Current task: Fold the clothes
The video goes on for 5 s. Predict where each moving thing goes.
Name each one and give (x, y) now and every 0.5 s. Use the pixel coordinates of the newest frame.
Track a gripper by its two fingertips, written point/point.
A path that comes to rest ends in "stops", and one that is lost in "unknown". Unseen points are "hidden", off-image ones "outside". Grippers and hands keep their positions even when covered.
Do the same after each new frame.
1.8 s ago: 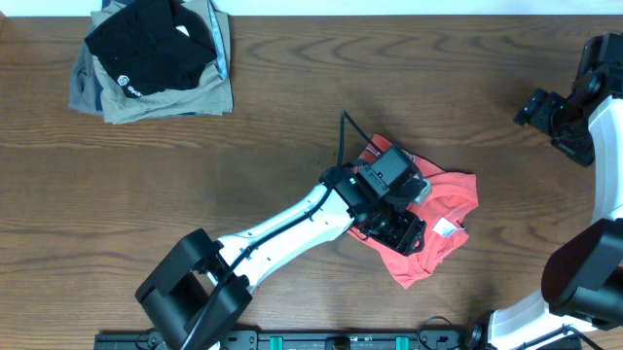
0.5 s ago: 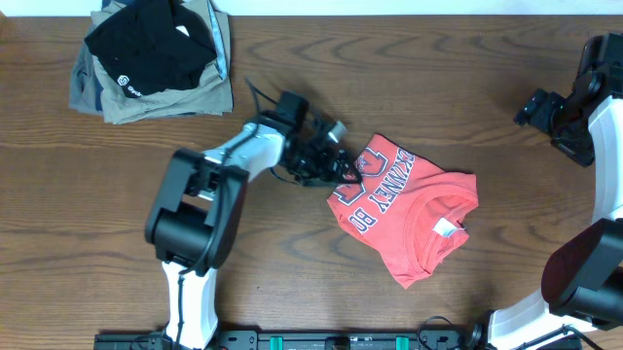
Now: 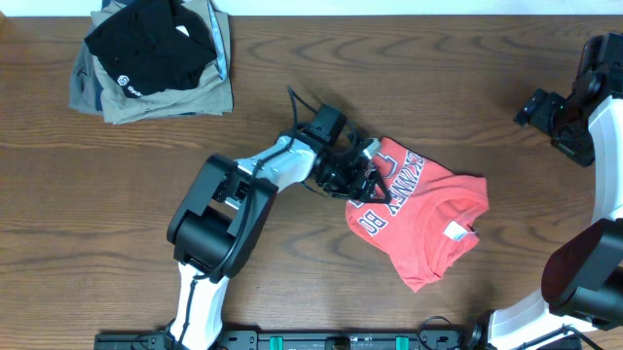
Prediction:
red folded t-shirt: (419, 210) (420, 209) (393, 183) (313, 126) (288, 87) (251, 59) (227, 46) (216, 39) (196, 37) (175, 38) (161, 41)
robot's left gripper: (370, 198)/(391, 202) (377, 195)/(379, 196) (349, 169)/(351, 169) (270, 115)/(271, 116) (247, 60)/(248, 60) (214, 20)/(215, 20) (199, 10)/(200, 10) outside (139, 0)/outside (109, 9)/(110, 9) (99, 34)/(100, 33)

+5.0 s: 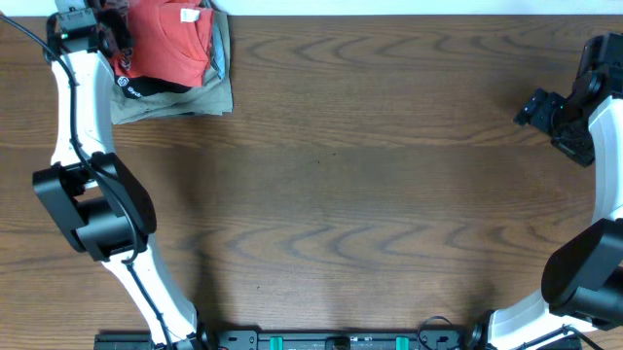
robot's left gripper: (99, 34)/(100, 33) (84, 46)/(116, 34) (84, 16)/(99, 10) (124, 14)/(125, 14) (134, 37)/(137, 35) (71, 25)/(116, 1) (101, 103)/(156, 76) (150, 218)/(209, 213) (170, 268)/(225, 269) (169, 246)/(224, 247) (176, 197)/(227, 203)

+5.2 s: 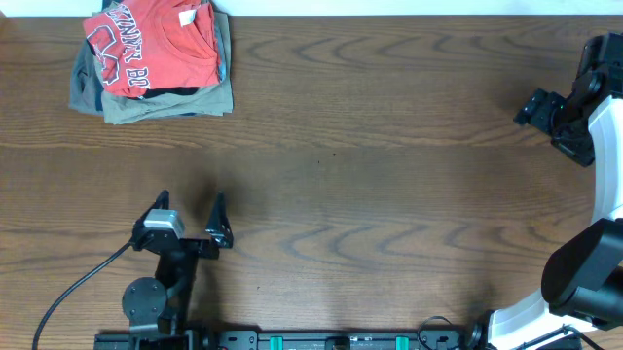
robot's right gripper: (525, 123)/(568, 152) (525, 123)/(568, 152) (525, 123)/(568, 152) (525, 123)/(568, 152) (520, 122)/(564, 151) (502, 96)/(555, 122) (534, 111)/(596, 138) (532, 155)/(594, 166) (474, 182)/(528, 178) (470, 185)/(519, 187) (463, 193)/(513, 197)

